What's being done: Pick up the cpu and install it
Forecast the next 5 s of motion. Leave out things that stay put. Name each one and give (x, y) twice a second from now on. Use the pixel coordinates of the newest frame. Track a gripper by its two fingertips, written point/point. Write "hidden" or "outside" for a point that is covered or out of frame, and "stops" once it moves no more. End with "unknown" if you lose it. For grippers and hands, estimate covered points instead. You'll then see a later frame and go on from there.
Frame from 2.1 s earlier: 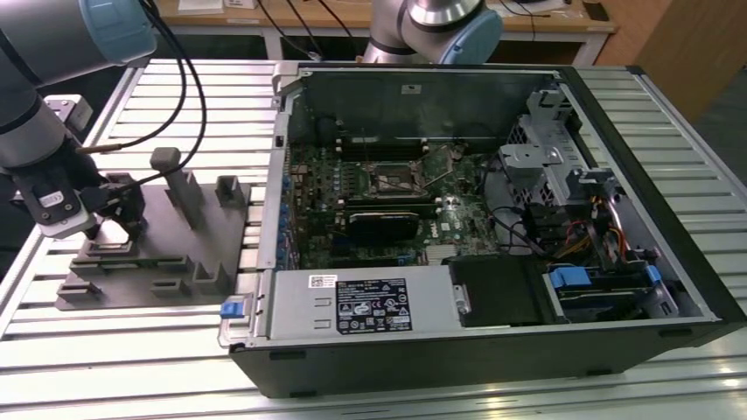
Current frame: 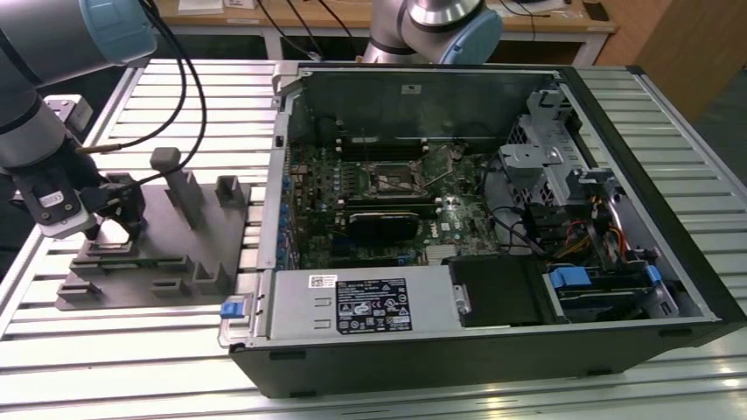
silver cpu chip: (112, 233) (112, 233) (112, 233) (112, 233) (110, 230) (105, 224) (100, 217) (95, 211) (90, 205) (85, 199) (79, 193)
gripper: (141, 239)/(103, 241) (140, 239)/(103, 241) (138, 240)/(106, 241) (138, 239)/(106, 241) (136, 236)/(103, 238) (132, 232)/(99, 233) (127, 225)/(93, 227) (122, 219)/(87, 221) (117, 213)/(81, 214) (113, 207)/(76, 208) (108, 201)/(71, 203)

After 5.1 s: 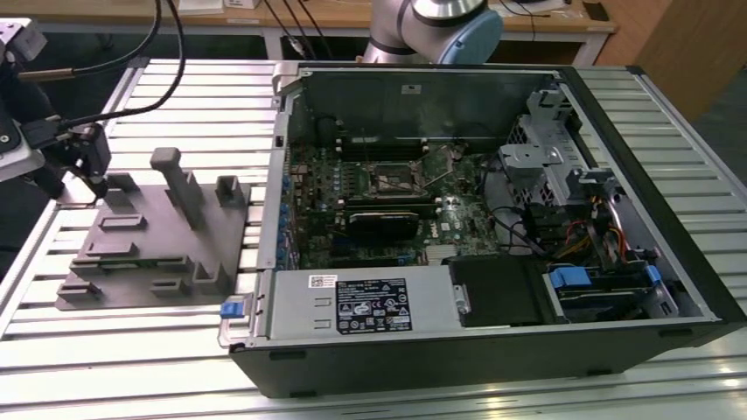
silver cpu chip: (78, 191) (71, 183) (63, 175) (56, 167) (48, 160) (41, 151) (33, 143) (25, 135) (19, 126) (11, 115) (8, 113)
gripper: (107, 200)/(70, 202) (102, 193)/(64, 195) (96, 186)/(57, 187) (90, 178)/(50, 180) (84, 171)/(43, 172) (79, 164)/(37, 165) (72, 156)/(30, 157) (66, 148)/(22, 149) (59, 139)/(15, 141) (52, 130)/(6, 131) (49, 126)/(2, 127)

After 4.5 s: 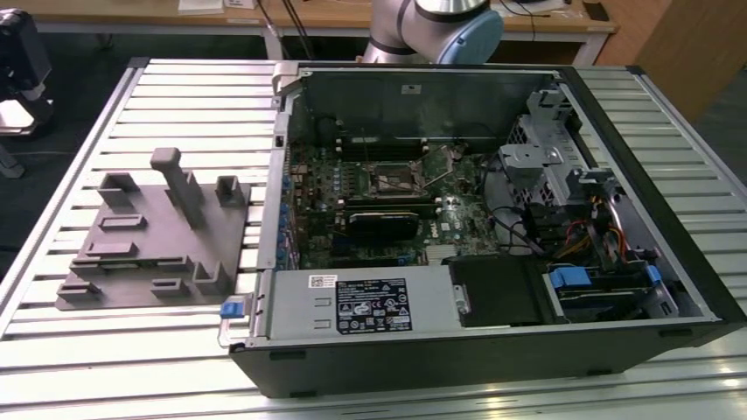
silver cpu chip: (11, 115) (8, 113) (9, 111) (15, 111) (22, 111) (30, 111) (37, 111) (45, 111) (52, 111) (60, 111) (67, 111)
gripper: (52, 130)/(6, 131) (49, 126)/(2, 127) (50, 125)/(3, 127) (56, 125)/(9, 127) (63, 125)/(16, 127) (70, 125)/(24, 127) (78, 125)/(32, 126) (86, 125)/(40, 126) (93, 125)/(47, 126) (100, 125)/(54, 126) (106, 125)/(61, 126)

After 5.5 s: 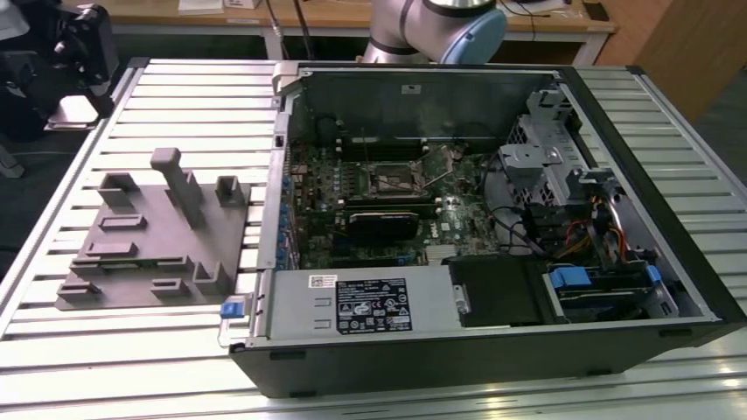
silver cpu chip: (74, 111) (81, 111) (87, 111) (94, 111) (100, 111) (108, 111) (115, 111) (122, 111) (129, 111) (136, 111) (142, 111)
gripper: (112, 125)/(67, 126) (119, 125)/(73, 126) (125, 124)/(80, 126) (132, 124)/(87, 126) (138, 124)/(92, 126) (144, 124)/(99, 125) (150, 124)/(105, 125) (157, 124)/(112, 125) (163, 124)/(119, 125) (169, 124)/(125, 125) (176, 124)/(131, 125)

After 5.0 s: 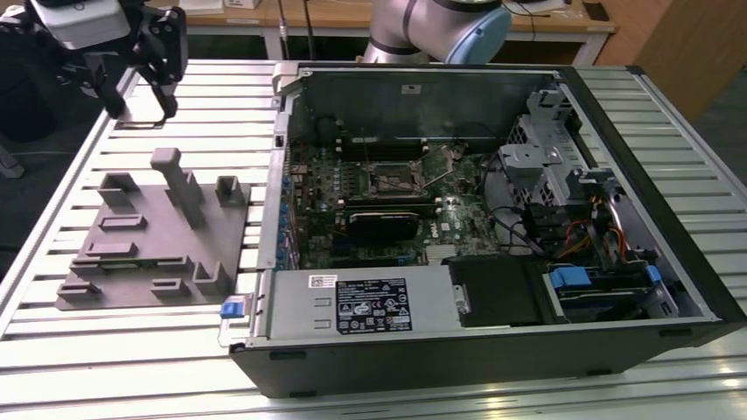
silver cpu chip: (142, 111) (148, 111) (154, 111) (160, 111) (166, 111) (172, 111) (177, 111) (184, 111) (191, 111) (199, 111) (208, 111)
gripper: (176, 124)/(131, 125) (181, 124)/(137, 125) (187, 124)/(143, 125) (192, 123)/(148, 125) (198, 123)/(154, 125) (204, 123)/(160, 125) (209, 123)/(165, 124) (215, 123)/(172, 124) (222, 123)/(178, 124) (229, 123)/(186, 124) (238, 123)/(195, 124)

